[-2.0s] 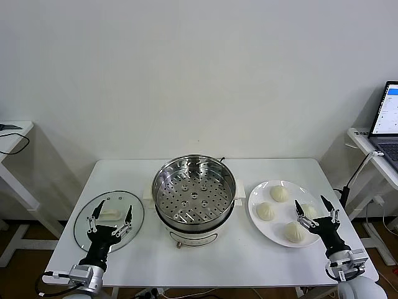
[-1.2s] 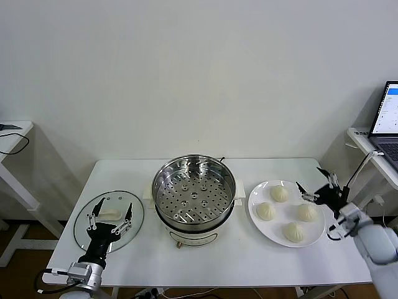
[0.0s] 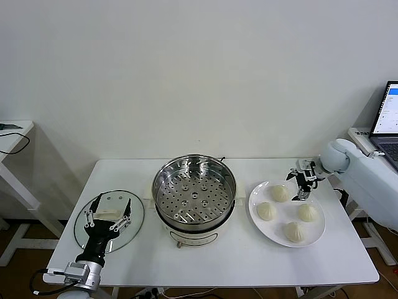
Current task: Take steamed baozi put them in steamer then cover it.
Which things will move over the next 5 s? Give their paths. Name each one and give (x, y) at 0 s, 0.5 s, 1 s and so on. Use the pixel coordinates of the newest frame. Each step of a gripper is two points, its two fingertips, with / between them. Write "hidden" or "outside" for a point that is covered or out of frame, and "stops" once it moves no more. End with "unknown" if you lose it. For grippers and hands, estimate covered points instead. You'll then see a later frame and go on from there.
white baozi: (280, 193) (280, 193) (279, 193) (277, 190) (268, 177) (260, 163) (237, 156) (207, 164) (198, 170) (197, 173) (198, 176)
robot's right gripper: (289, 180)/(293, 201) (284, 182)/(288, 202) (282, 184)/(286, 203) (280, 185)/(284, 202) (286, 178)/(292, 195) (265, 153)/(280, 168) (218, 154)/(240, 161) (194, 164)/(215, 167) (190, 170)/(210, 172) (190, 173)/(209, 176) (191, 166)/(213, 171)

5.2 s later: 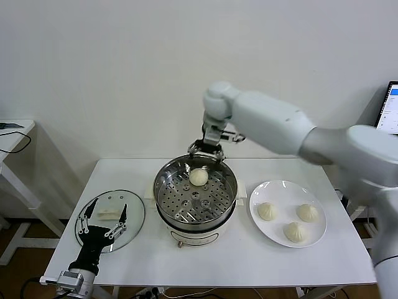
white baozi: (266, 211) (266, 211) (266, 211) (266, 211) (266, 211) (266, 211) (267, 211) (270, 203) (262, 187) (230, 177) (193, 180)
robot's left gripper: (95, 198)/(126, 204) (97, 199)/(128, 205) (99, 198)/(130, 205) (100, 199)/(131, 205) (102, 200)/(132, 207) (102, 200)/(132, 207) (102, 200)/(132, 207) (103, 200)/(133, 207) (103, 199)/(133, 206) (99, 197)/(130, 204) (96, 197)/(126, 203)
robot's right gripper: (201, 156)/(224, 163) (255, 161)/(271, 181) (271, 184)/(279, 205) (273, 196)/(278, 217) (271, 202)/(274, 222) (268, 202)/(272, 222) (268, 203)/(271, 221) (275, 195)/(278, 214) (265, 172)/(268, 192) (226, 168)/(229, 189) (191, 174)/(195, 194)

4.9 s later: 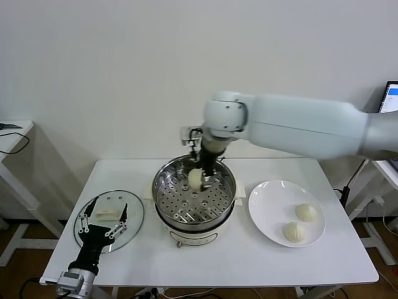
white baozi: (197, 179) (178, 187) (176, 190) (175, 194) stops
white baozi: (294, 232) (294, 232) (294, 232) (294, 232) (294, 232) (294, 232) (294, 232) (294, 232) (294, 232) (295, 231) (294, 208)
robot's left gripper: (96, 197)/(126, 203) (96, 198)/(127, 204) (97, 199)/(127, 206) (98, 200)/(129, 207) (100, 202)/(131, 209) stops
robot's right gripper: (196, 172)/(199, 193) (180, 179)/(183, 198) (175, 181)/(178, 202) (191, 169)/(194, 192) (254, 174)/(262, 197) (288, 200)/(297, 223) (296, 216)/(305, 238) (295, 221)/(304, 243) (294, 222)/(303, 243) (294, 223)/(302, 241) (295, 201)/(303, 219)

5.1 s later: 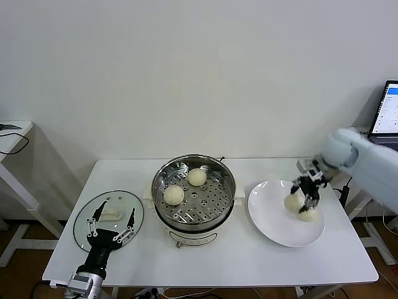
white baozi: (294, 202) (268, 167) (234, 163) (214, 179) (200, 199) (196, 206) (194, 211) stops
robot's left gripper: (104, 201)/(134, 208) (102, 200)/(132, 207) (100, 200)/(130, 207) (99, 200)/(129, 206) (98, 199)/(128, 206) (97, 200)/(127, 206) (95, 200)/(125, 206) (97, 199)/(127, 206) (100, 200)/(130, 207) (103, 200)/(133, 208) (104, 201)/(134, 208)
robot's right gripper: (292, 192)/(301, 210) (263, 155)/(279, 171) (222, 158)/(244, 165) (197, 182)/(218, 182) (188, 201)/(210, 200) (186, 210)/(208, 207) (185, 214)/(208, 211) (191, 189)/(218, 190) (246, 163)/(267, 180) (291, 178)/(303, 199) (305, 193)/(314, 214)

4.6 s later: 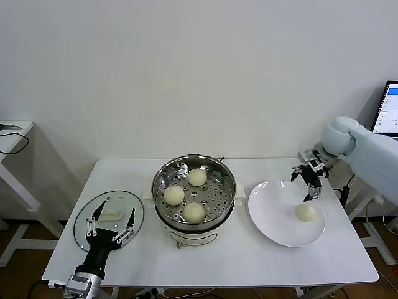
white baozi: (307, 212) (307, 212) (307, 212) (307, 212) (306, 212) (306, 207) (299, 190) (267, 188) (234, 186) (216, 189) (215, 191)
robot's left gripper: (104, 200)/(134, 208) (104, 200)/(134, 208) (103, 201)/(133, 209) (103, 201)/(133, 209) (103, 201)/(133, 209) (103, 200)/(133, 208) (104, 199)/(134, 207) (104, 196)/(134, 204) (99, 195)/(130, 203) (97, 195)/(127, 202) (96, 196)/(126, 203)
robot's right gripper: (296, 182)/(307, 203) (306, 195)/(315, 216) (307, 200)/(314, 220) (307, 202)/(315, 223) (306, 204)/(312, 222) (307, 202)/(313, 219) (301, 178)/(307, 196) (267, 170)/(272, 190) (232, 174)/(238, 195) (218, 181)/(224, 200) (216, 181)/(220, 199)

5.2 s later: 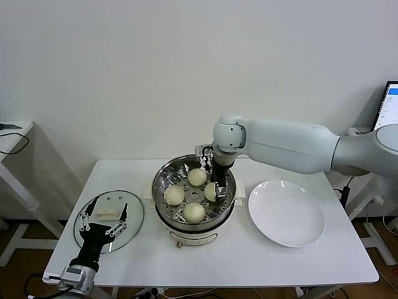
robot's left gripper: (96, 196)/(126, 203) (97, 197)/(127, 203) (97, 198)/(127, 204) (92, 195)/(123, 200) (89, 192)/(119, 197) (82, 193)/(113, 199) (89, 208)/(107, 221) (98, 210)/(108, 224) (99, 202)/(107, 216) (101, 196)/(109, 209) (106, 196)/(111, 204)
robot's right gripper: (215, 183)/(219, 201) (213, 178)/(218, 199) (222, 165)/(225, 187) (232, 131)/(224, 155) (267, 132)/(244, 147) (291, 173)/(264, 177) (299, 183)/(272, 184) (300, 187)/(273, 187) (299, 188)/(272, 188) stops

